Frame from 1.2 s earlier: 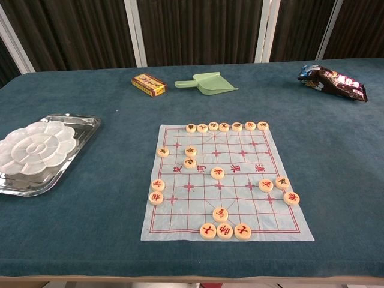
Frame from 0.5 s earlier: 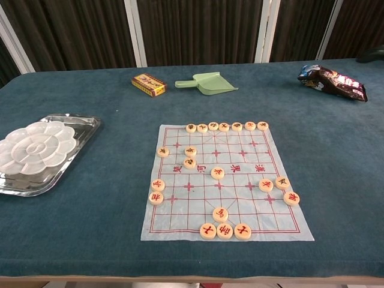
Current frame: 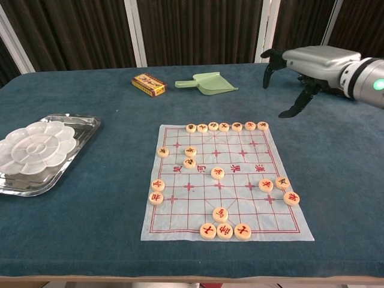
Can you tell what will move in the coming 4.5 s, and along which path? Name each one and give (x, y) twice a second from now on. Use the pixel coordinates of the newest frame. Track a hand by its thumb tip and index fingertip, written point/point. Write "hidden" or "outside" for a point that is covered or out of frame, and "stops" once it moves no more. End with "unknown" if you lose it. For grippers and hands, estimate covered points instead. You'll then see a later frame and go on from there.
round xiangqi piece with red character: (250, 126) (250, 126) (250, 126) (250, 126) (251, 126) (252, 123) (255, 119) (262, 121) stops
right robot hand: (279, 116)/(265, 88) (252, 124)/(246, 108) (244, 130)/(239, 119) (246, 129)/(243, 120) (247, 131)/(245, 122) (249, 128)/(247, 120) (252, 124)/(251, 116) (260, 126)/(257, 118) (269, 120)/(261, 107) (309, 104)/(295, 75)

